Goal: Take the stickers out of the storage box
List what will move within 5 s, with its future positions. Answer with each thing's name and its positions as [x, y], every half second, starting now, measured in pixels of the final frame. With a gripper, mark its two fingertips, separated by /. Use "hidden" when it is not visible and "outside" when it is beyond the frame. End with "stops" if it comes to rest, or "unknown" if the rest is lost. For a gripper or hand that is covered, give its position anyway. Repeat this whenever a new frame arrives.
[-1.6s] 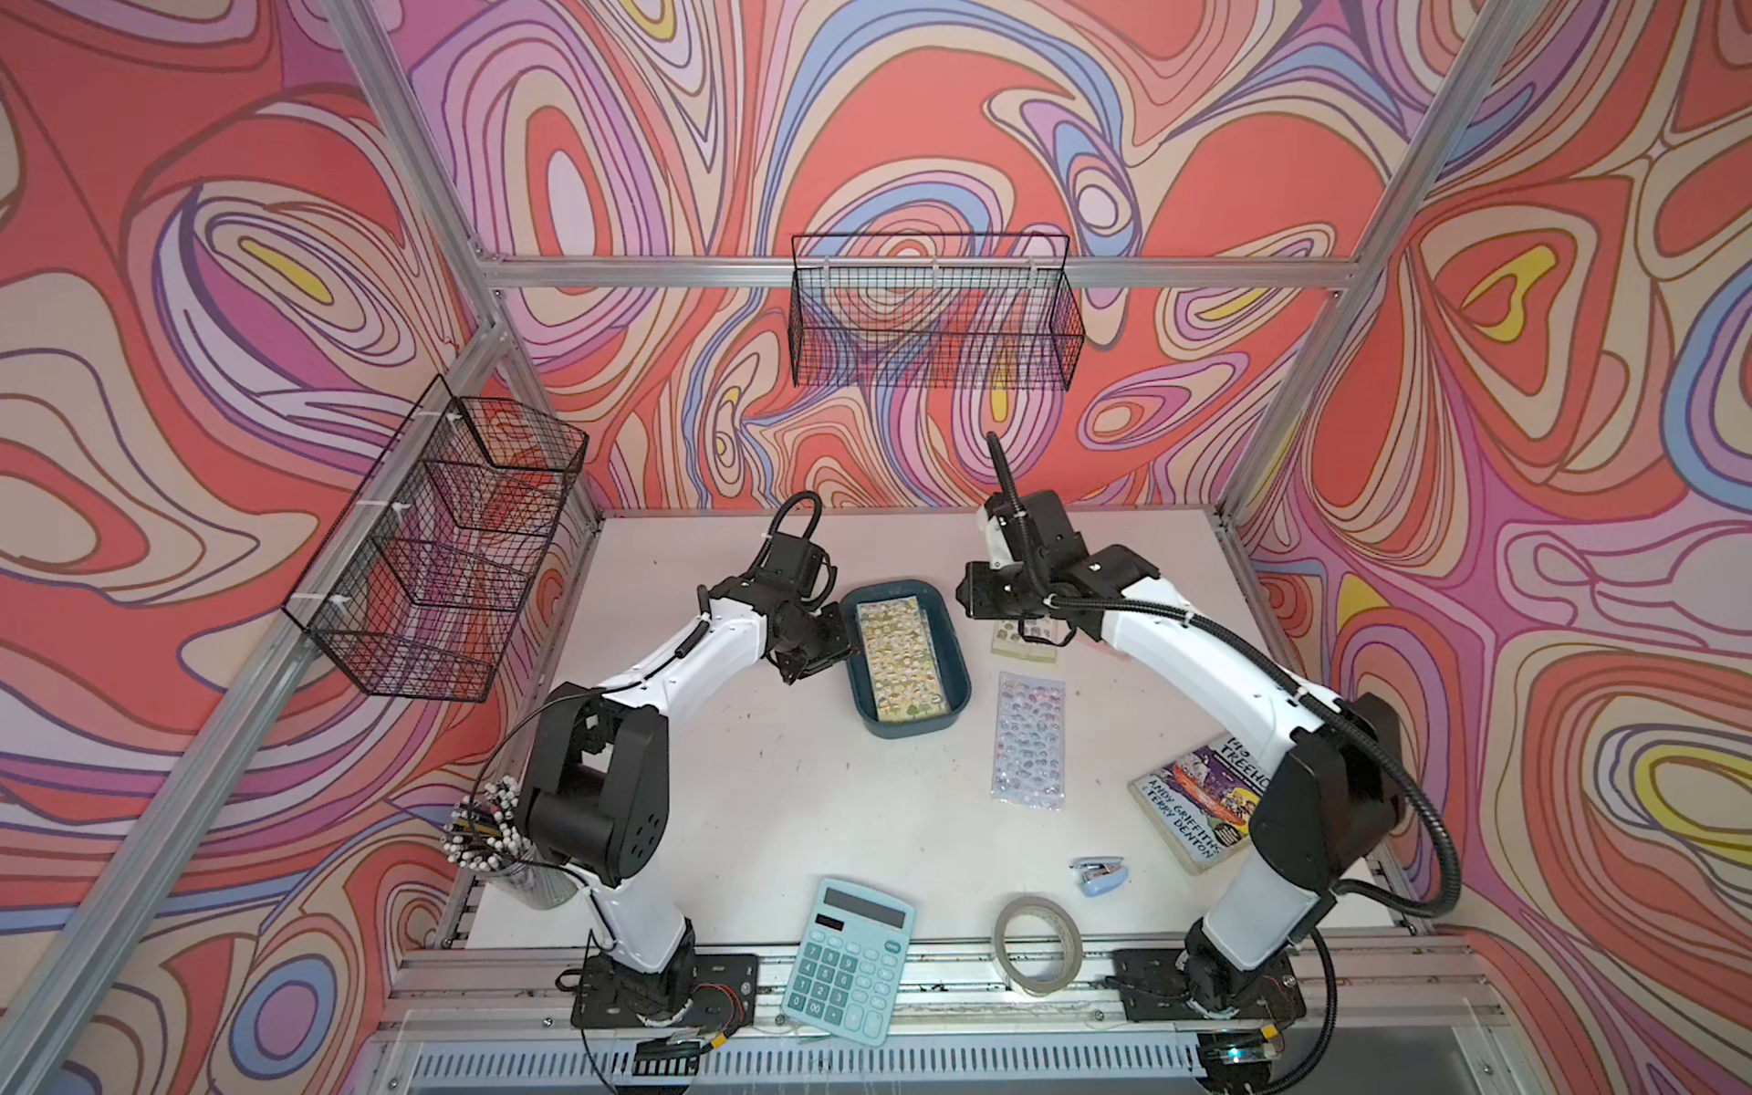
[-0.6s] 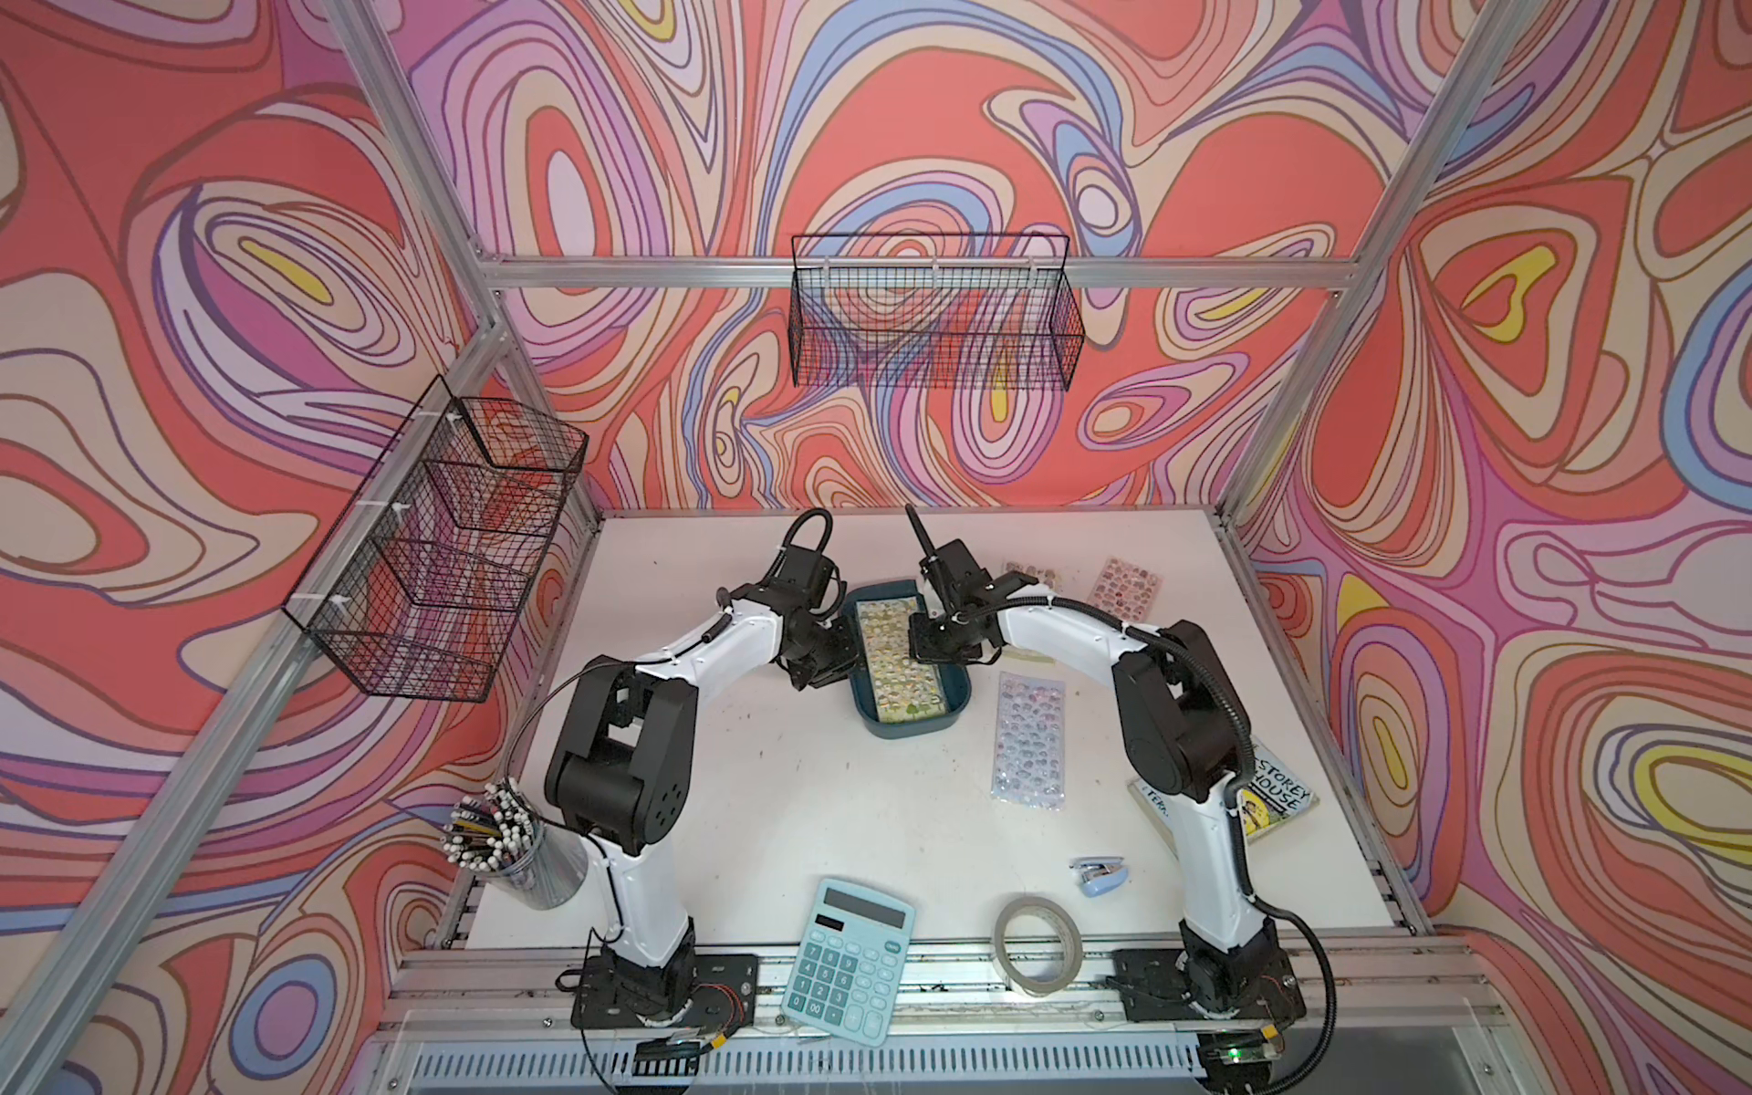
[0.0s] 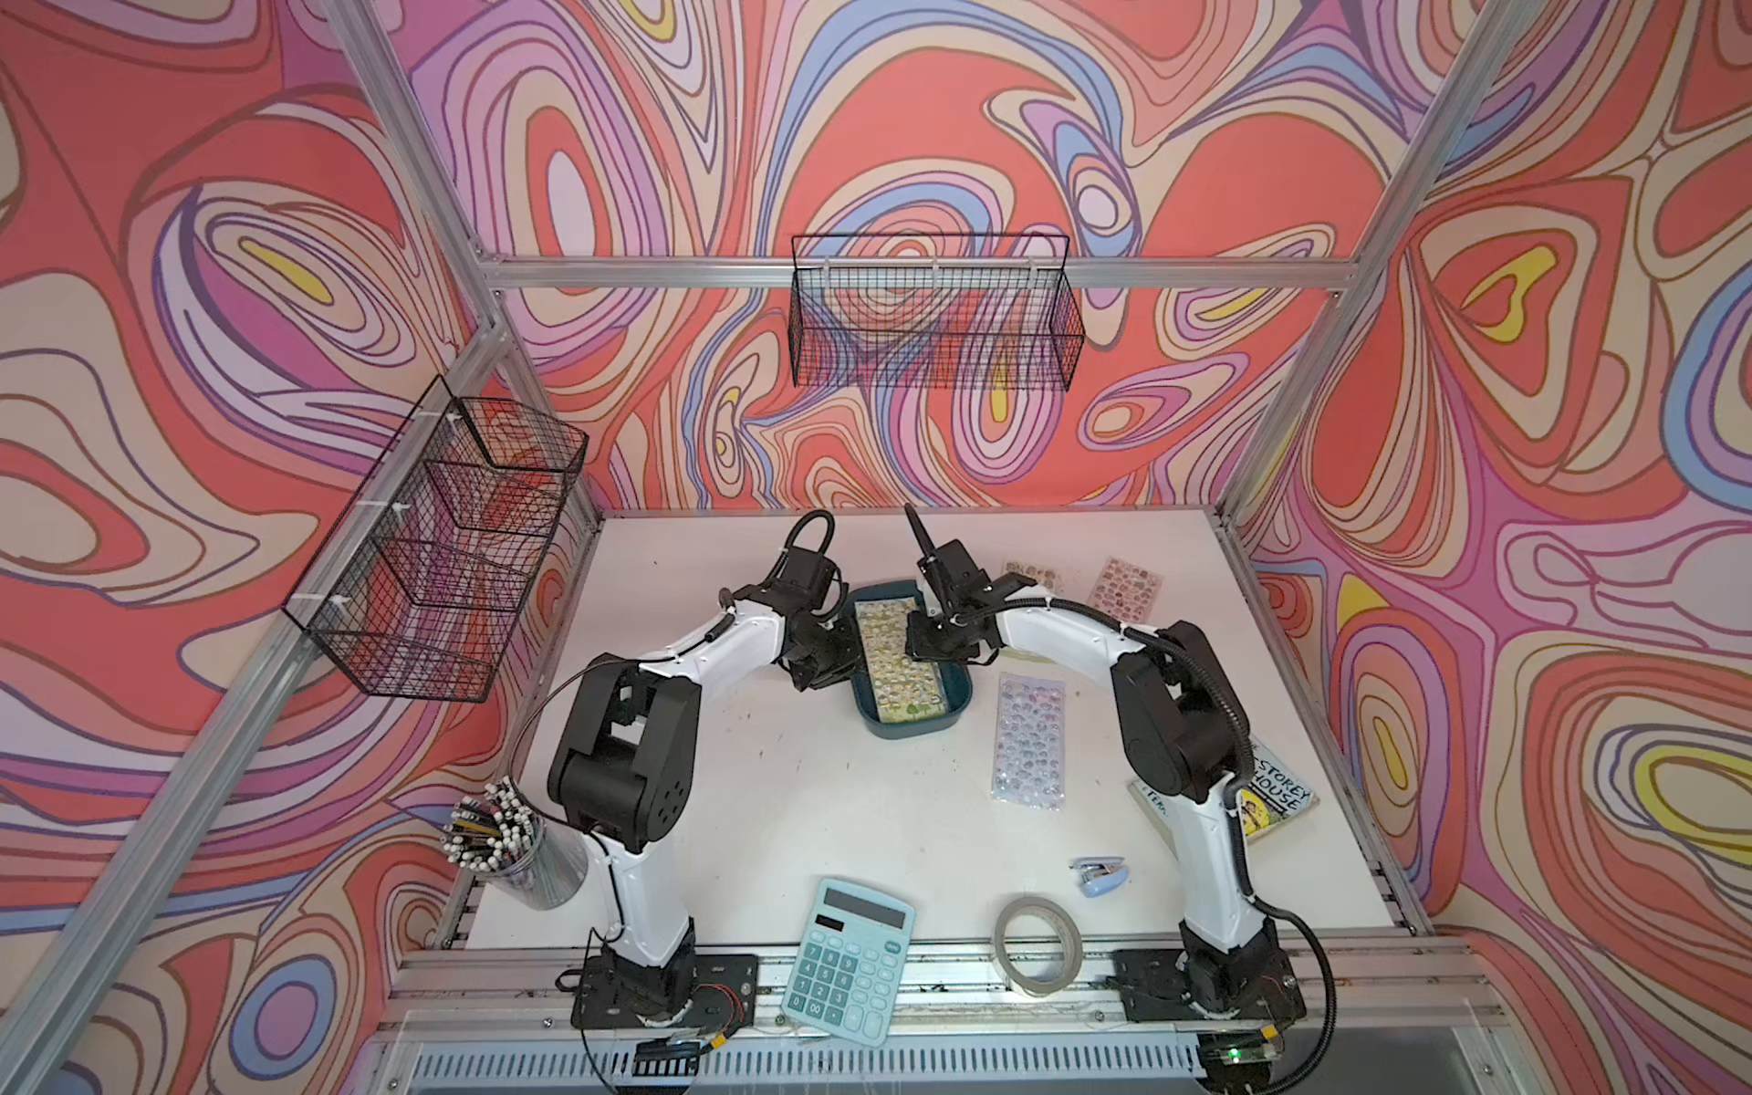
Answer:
yellow-green sticker sheet: [901, 660] [901, 660] [901, 660] [892, 660] [890, 662] [891, 659] [892, 655] [907, 631] [998, 615] [1084, 671] [1103, 712]
robot's left gripper: [851, 675]/[863, 670] [851, 678]/[863, 672] [851, 678]/[864, 672] [850, 679]/[862, 673] [851, 679]/[861, 674] [851, 680]/[860, 676] [850, 679]/[862, 674] [835, 665]/[881, 641] stops
robot's right gripper: [908, 650]/[926, 650] [900, 653]/[924, 653] [896, 651]/[926, 650] [886, 654]/[909, 655] [891, 660]/[912, 668] [885, 654]/[899, 663] [888, 662]/[888, 662] [902, 641]/[902, 641] [990, 601]/[990, 601] [1102, 685]/[1102, 685] [1112, 711]/[1112, 711]

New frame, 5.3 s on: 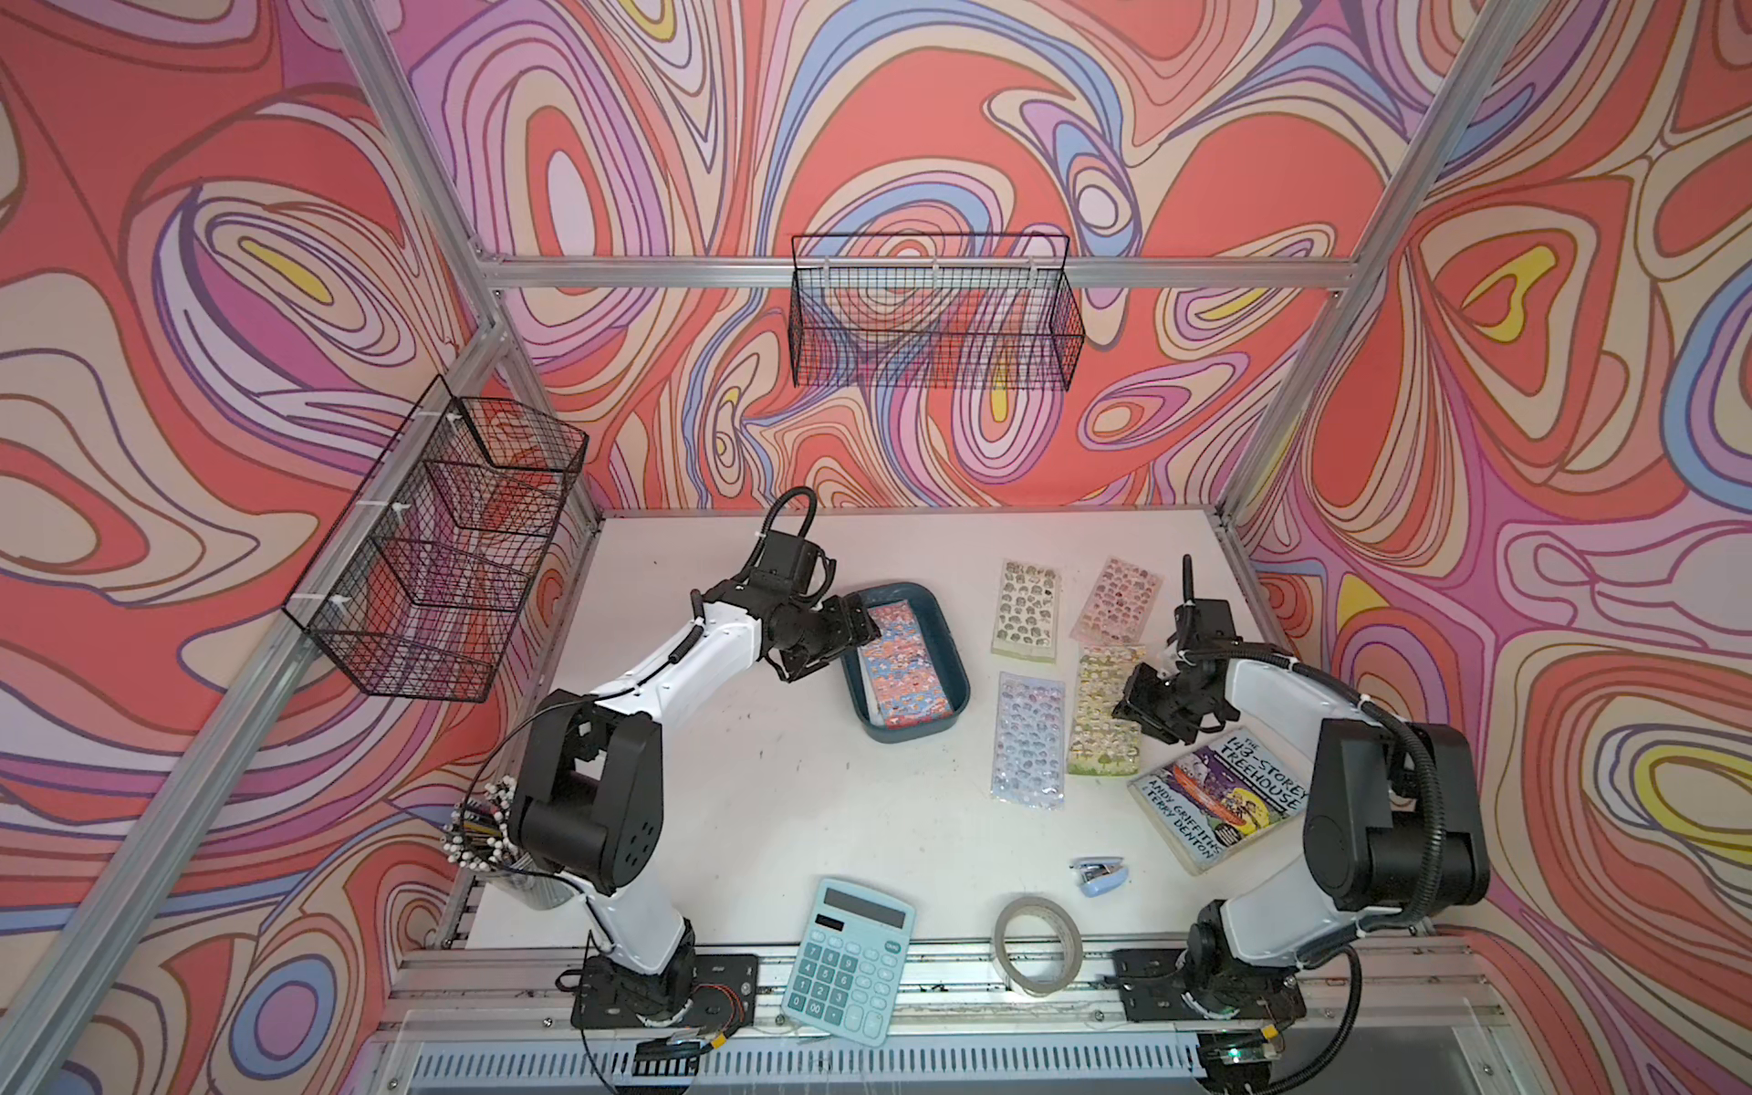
yellow-green sticker sheet: [1103, 714] [1092, 720] [1092, 720] [1092, 720] [1092, 720] [1092, 722] [1089, 735] [1087, 747] stops
pale blue sticker sheet: [1029, 739] [1024, 739] [1024, 739] [1021, 738] [1005, 733] stops
robot's right gripper: [1114, 714]/[1131, 726] [1112, 719]/[1134, 735] [1089, 674]/[1089, 674] [1022, 714]/[1022, 714] [987, 709]/[987, 709] [1034, 680]/[1034, 680] [1081, 718]/[1081, 718] [1076, 745]/[1076, 745] [1064, 708]/[1064, 708] [951, 609]/[969, 611] [913, 646]/[933, 647]

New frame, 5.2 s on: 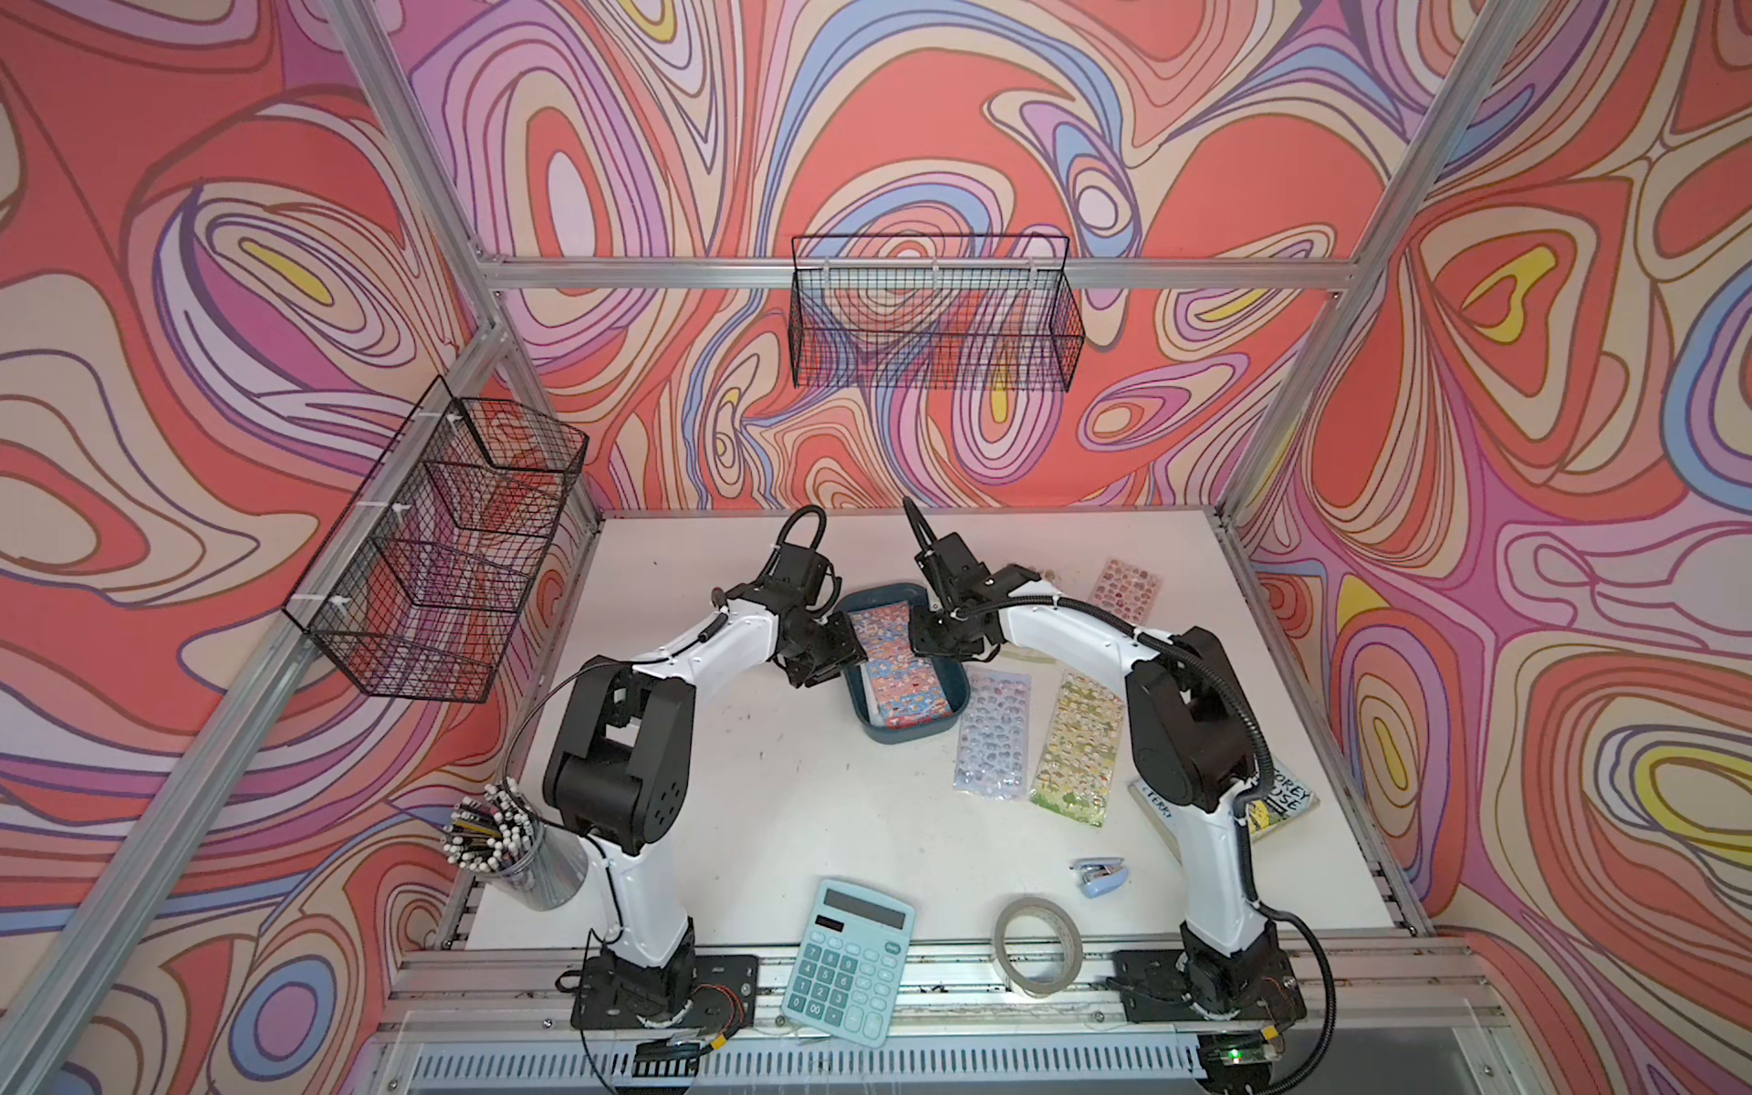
red and blue sticker sheet: [901, 665] [898, 662] [879, 673] [868, 673] [865, 672] [867, 671] [874, 667] [886, 660] [892, 641] [892, 621] [891, 611]
robot's left gripper: [840, 671]/[866, 658] [843, 671]/[868, 657] [840, 671]/[865, 658] [838, 670]/[863, 657] [837, 670]/[862, 657] [839, 671]/[864, 657] [834, 673]/[872, 652] [830, 666]/[875, 641] [825, 646]/[872, 621] [827, 627]/[862, 605] [849, 605]/[870, 588]
robot's right gripper: [912, 645]/[933, 645] [907, 651]/[923, 652] [888, 660]/[900, 663] [881, 665]/[889, 668] [883, 662]/[884, 662] [887, 663]/[887, 663] [894, 657]/[894, 657] [914, 649]/[914, 649] [917, 627]/[917, 627] [915, 601]/[915, 601] [913, 585]/[913, 585]

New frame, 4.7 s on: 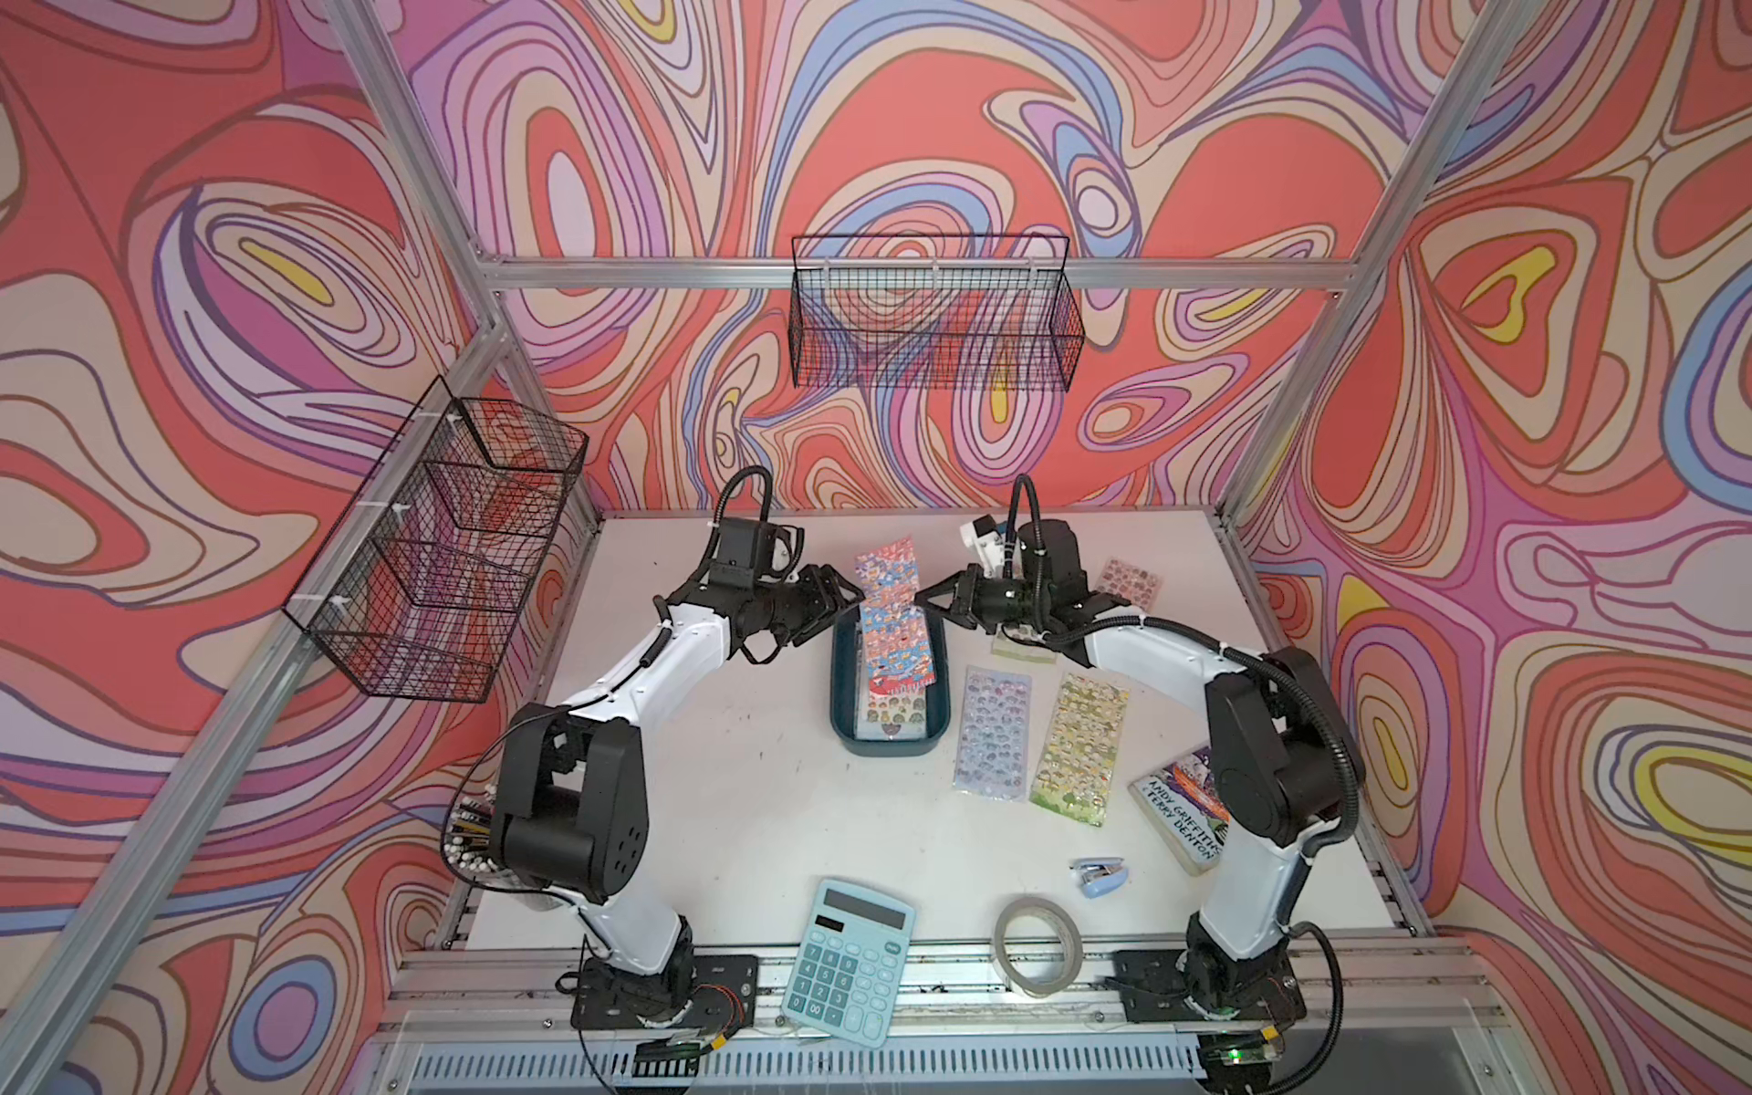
red and blue sticker sheet: [892, 616] [890, 608] [887, 600] [830, 586] [765, 583] [771, 604] stops
robot's left gripper: [838, 617]/[864, 596] [853, 599]/[869, 586] [866, 584]/[867, 583] [818, 571]/[818, 571] [744, 561]/[744, 561] [750, 586]/[751, 585] [721, 618]/[755, 590] [762, 634]/[799, 611] [822, 656]/[853, 642] [836, 677]/[861, 666] [842, 680]/[866, 669]
robot's right gripper: [915, 598]/[915, 598] [912, 577]/[912, 577] [914, 577]/[914, 577] [926, 584]/[934, 591] [945, 600]/[956, 605] [949, 605]/[960, 610] [948, 608]/[961, 613] [897, 650]/[917, 651] [909, 662]/[932, 663] stops

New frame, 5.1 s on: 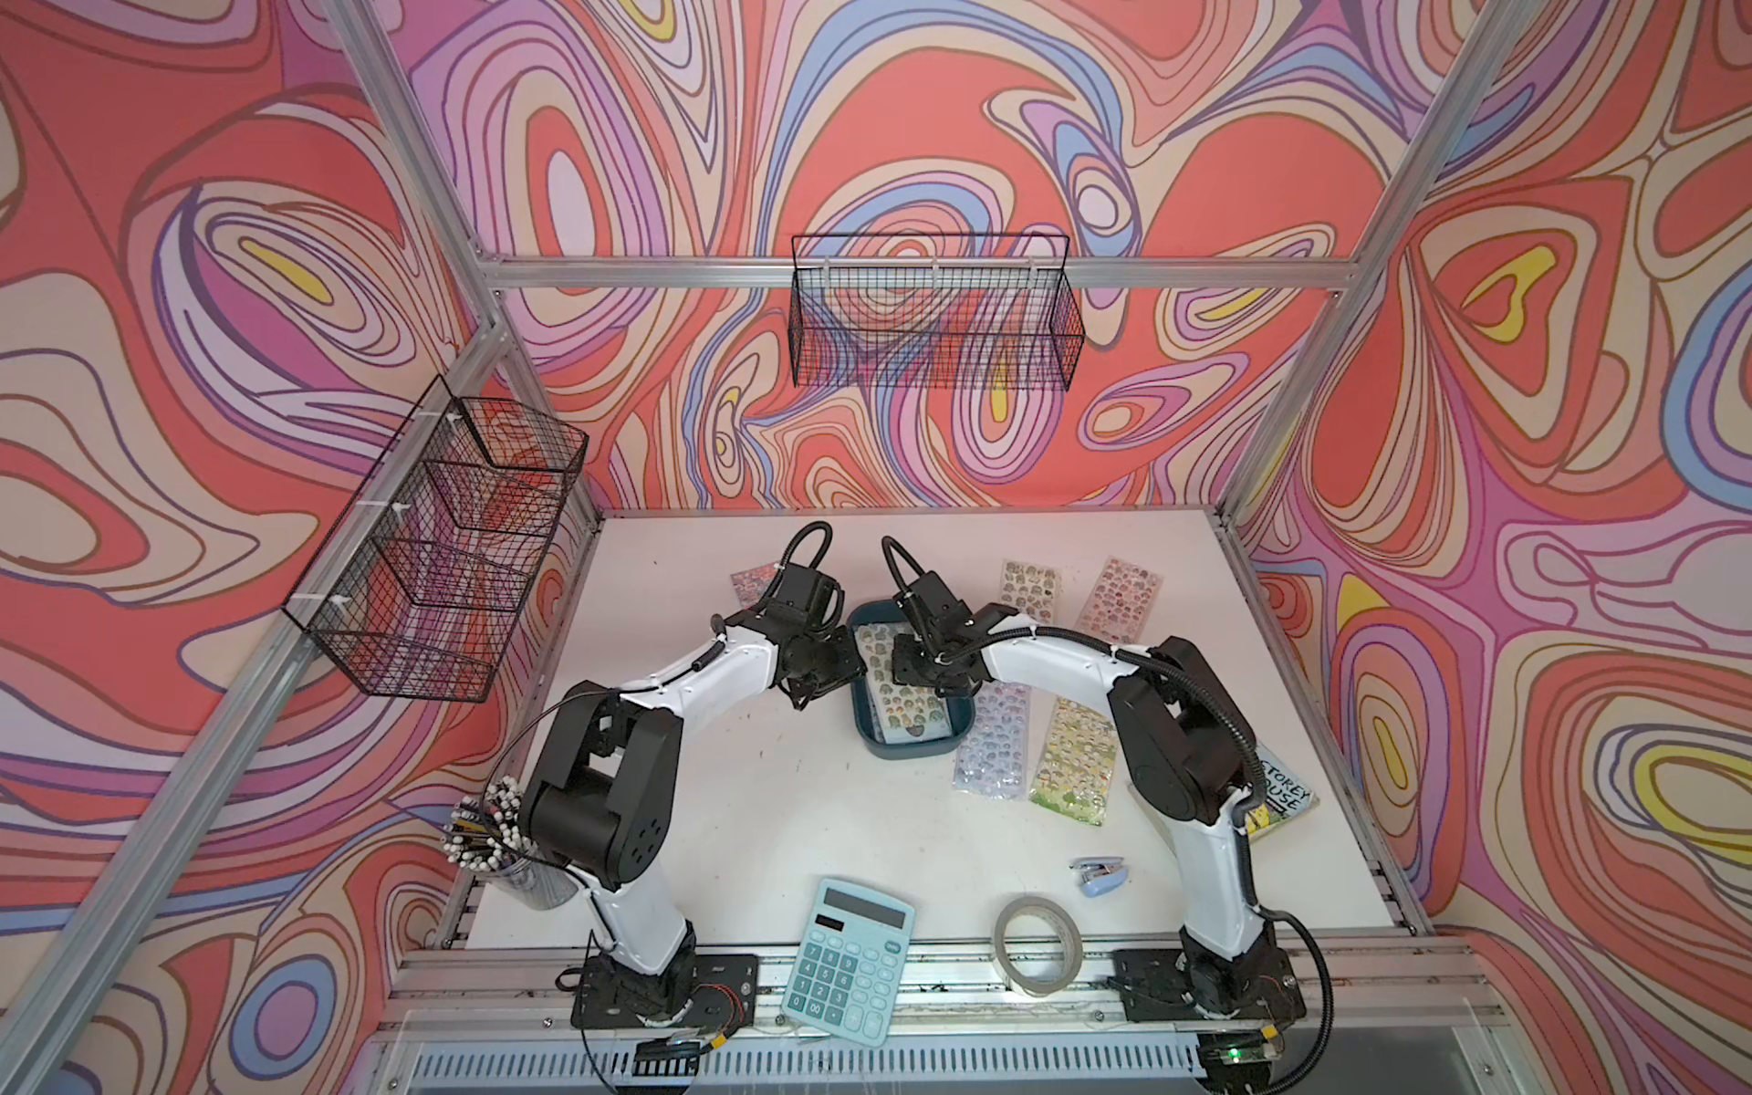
robot's right gripper: [893, 670]/[921, 672] [885, 657]/[914, 659] [909, 662]/[941, 661] [886, 674]/[909, 677] [892, 671]/[903, 675] [896, 667]/[896, 667] [915, 639]/[915, 639] [904, 658]/[919, 663] [919, 653]/[939, 658] [903, 662]/[930, 665] [907, 690]/[935, 695]

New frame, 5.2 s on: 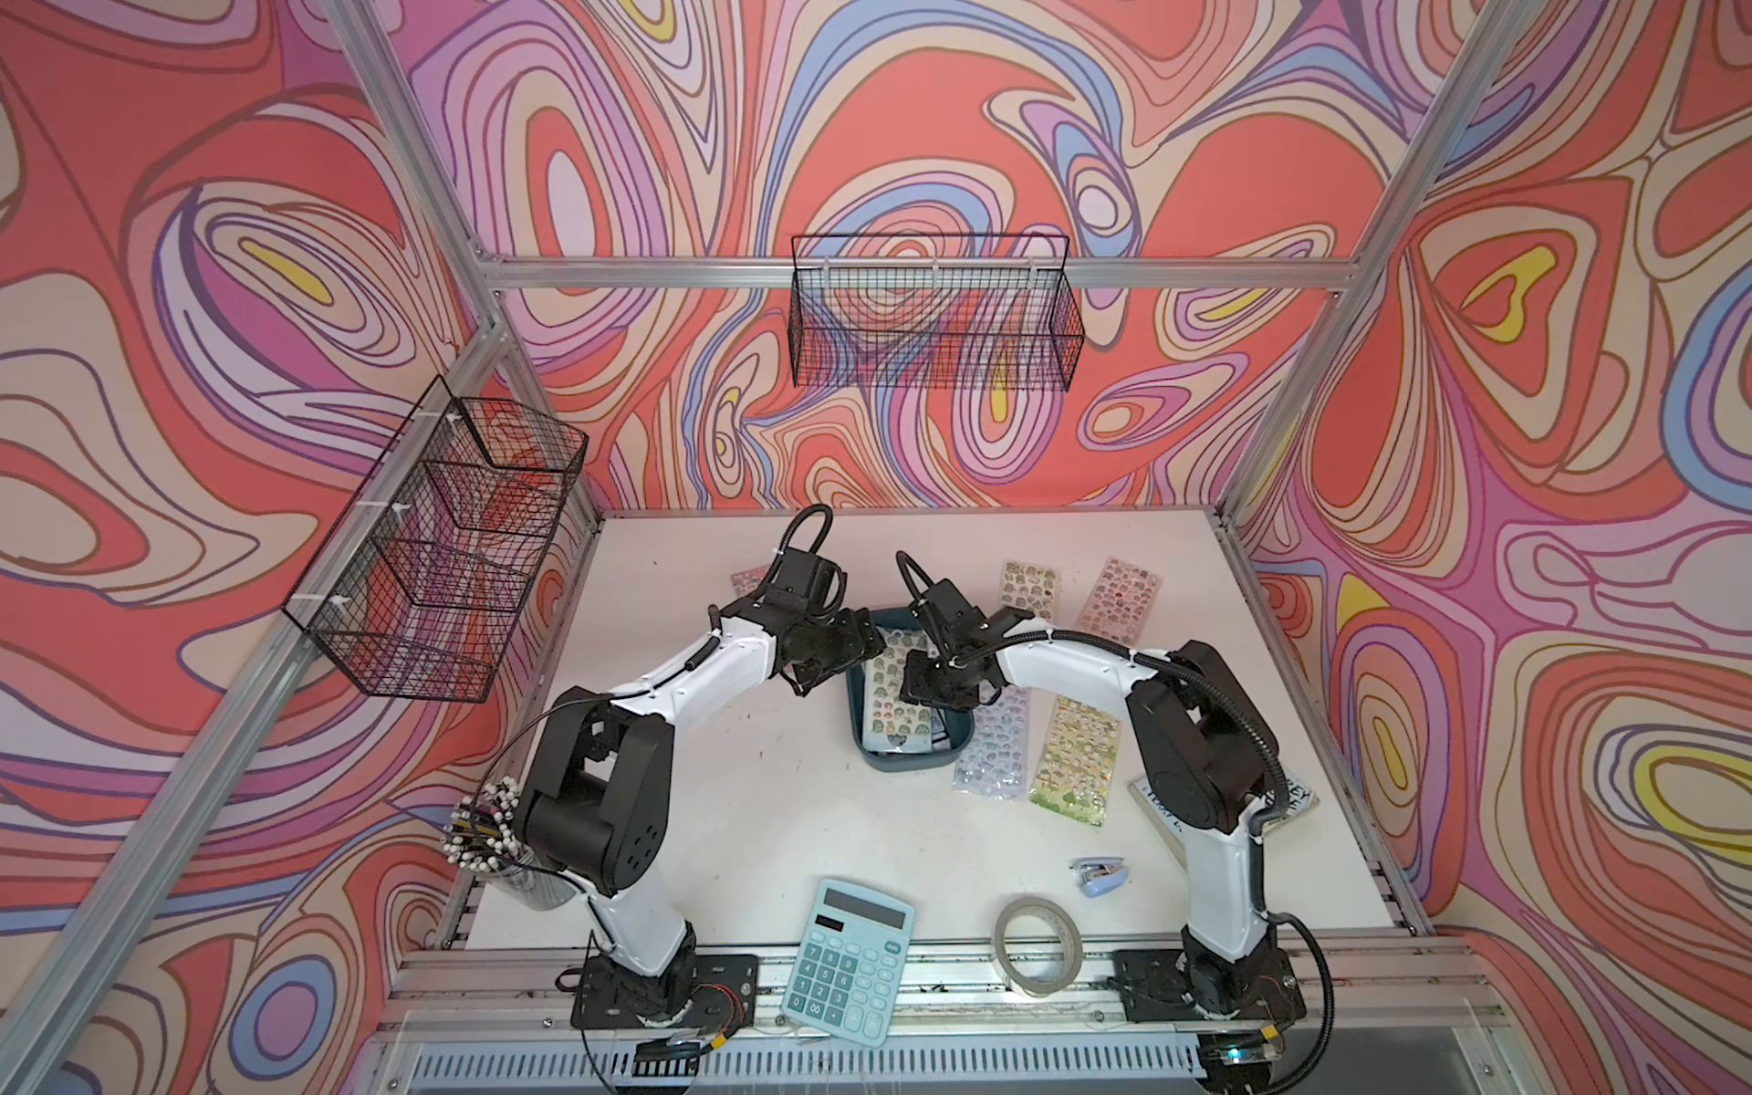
cream patterned sticker sheet: [898, 690] [892, 690] [883, 683] [888, 673] [894, 616] [883, 588] [874, 580] [809, 597] [721, 629] [715, 667] [717, 665]
robot's left gripper: [840, 668]/[884, 645] [842, 680]/[880, 660] [846, 681]/[876, 664] [842, 667]/[883, 647] [826, 634]/[875, 607] [859, 604]/[877, 584] [859, 587]/[862, 583] [799, 578]/[799, 577] [702, 628]/[702, 628] [699, 671]/[699, 671] [690, 679]/[701, 667]
robot's right gripper: [902, 696]/[929, 701] [897, 692]/[918, 698] [894, 676]/[901, 679] [902, 666]/[902, 666] [919, 604]/[919, 604] [897, 575]/[897, 575] [895, 575]/[900, 581] [904, 593]/[913, 601] [915, 612]/[925, 619] stops

